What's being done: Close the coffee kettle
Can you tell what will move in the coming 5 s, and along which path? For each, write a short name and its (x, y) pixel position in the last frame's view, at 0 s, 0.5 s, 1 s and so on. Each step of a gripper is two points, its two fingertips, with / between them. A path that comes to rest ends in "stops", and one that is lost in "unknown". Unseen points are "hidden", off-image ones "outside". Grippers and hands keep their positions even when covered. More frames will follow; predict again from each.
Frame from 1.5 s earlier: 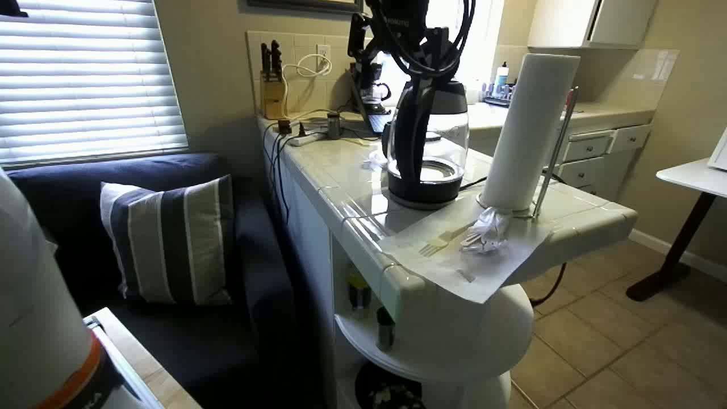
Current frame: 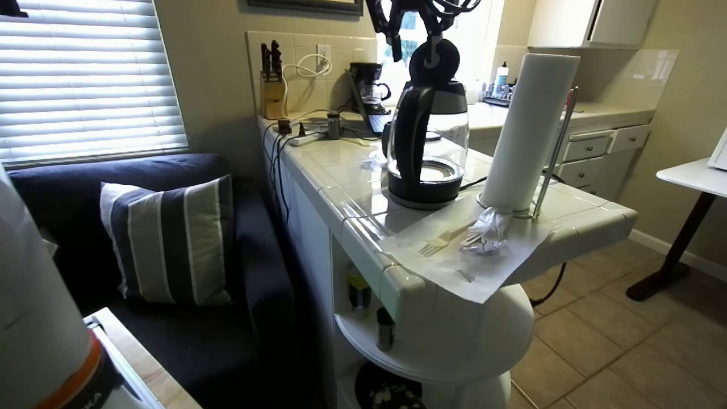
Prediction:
black round kettle lid: (434, 62) (435, 63) (435, 64) (435, 71) (435, 78) stops
gripper: (431, 61)/(400, 61) (435, 50)/(432, 50) (435, 51)/(434, 51) (434, 61)/(434, 62) (437, 71)/(437, 71) stops

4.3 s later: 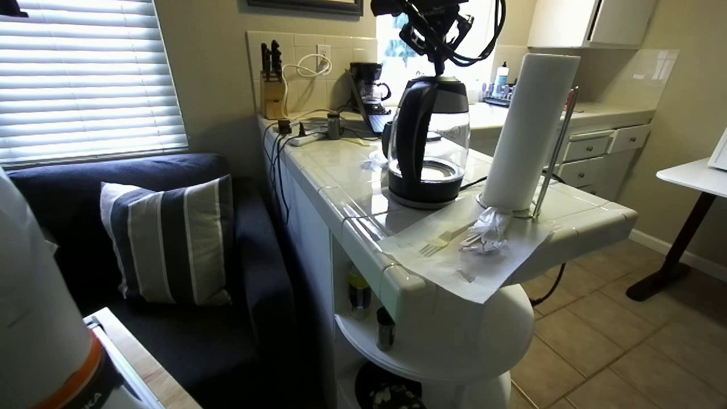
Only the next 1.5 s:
gripper: (440, 73)/(440, 73) (439, 73)/(438, 73) (426, 73)/(425, 73) (420, 58)/(400, 58)

